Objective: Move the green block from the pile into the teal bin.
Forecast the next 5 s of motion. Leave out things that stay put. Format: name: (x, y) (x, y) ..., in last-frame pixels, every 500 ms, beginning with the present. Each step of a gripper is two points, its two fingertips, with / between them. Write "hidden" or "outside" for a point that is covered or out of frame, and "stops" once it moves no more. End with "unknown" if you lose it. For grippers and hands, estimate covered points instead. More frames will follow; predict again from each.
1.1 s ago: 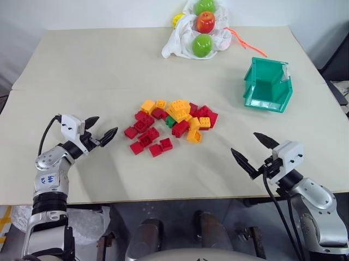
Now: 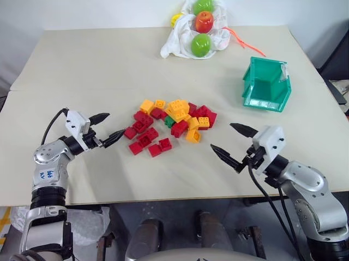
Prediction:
green block: (170, 121) (166, 122) (163, 118) (166, 118) (167, 118) (169, 118) (167, 118) (163, 118) stops
small yellow block: (183, 105) (178, 105) hidden (207, 70) (214, 68) (216, 68) (214, 68) (209, 67) stops
stepped yellow block: (177, 106) (173, 106) hidden (198, 89) (207, 88) (209, 88) hidden (203, 87) stops
long yellow block: (171, 111) (167, 110) hidden (177, 96) (174, 96) (177, 96) (177, 96) hidden (171, 95) stops
long red block: (179, 128) (175, 129) (171, 127) (173, 127) (175, 127) (177, 127) (175, 127) (173, 124) (177, 119) (176, 130) (172, 145)
left gripper: (110, 114)/(125, 130) (125, 123)/(130, 148) (124, 115)/(133, 140) (126, 116)/(135, 141) (127, 117)/(136, 142) (129, 117)/(138, 142) (130, 117)/(140, 142) (133, 118)/(142, 142) (139, 113)/(148, 138) (142, 113)/(151, 137) (138, 116)/(148, 140)
right gripper: (230, 124)/(210, 144) (168, 113)/(166, 116) (161, 109)/(159, 120) (197, 113)/(192, 122) (233, 118)/(221, 134) (225, 114)/(209, 132) (178, 106)/(166, 123) (165, 105)/(156, 121) (172, 100)/(160, 111) (166, 115)/(156, 128) (165, 113)/(153, 131)

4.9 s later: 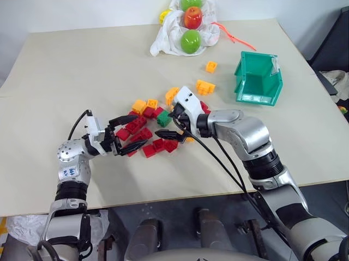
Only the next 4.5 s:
green block: (164, 118) (161, 116) (162, 114) (169, 117) (169, 117) (166, 114) (164, 103) (202, 98) (239, 93) (261, 91)
small yellow block: (211, 67) (210, 67) (207, 66) (213, 67) (212, 66) (212, 66) (213, 67) (215, 67) (217, 66) (219, 66)
stepped yellow block: (205, 87) (204, 87) (201, 86) hidden (206, 87) (206, 87) (207, 88) (209, 87) (211, 87) (212, 87)
long red block: (171, 144) (178, 149) (176, 148) (180, 149) (180, 149) (180, 149) (181, 149) (182, 149) stops
left gripper: (139, 116)/(148, 140) (137, 115)/(148, 139) (137, 114)/(147, 138) (144, 113)/(154, 139) (147, 113)/(157, 138) (144, 111)/(154, 137) (144, 109)/(155, 134) (161, 103)/(173, 126) (179, 97)/(191, 117) (183, 90)/(196, 109)
right gripper: (168, 115)/(154, 133) (154, 108)/(146, 125) (155, 108)/(151, 123) (167, 106)/(164, 112) (175, 110)/(173, 113) (167, 110)/(164, 115) (166, 102)/(157, 110) (204, 91)/(196, 96) (243, 80)/(236, 83) (263, 82)/(257, 83)

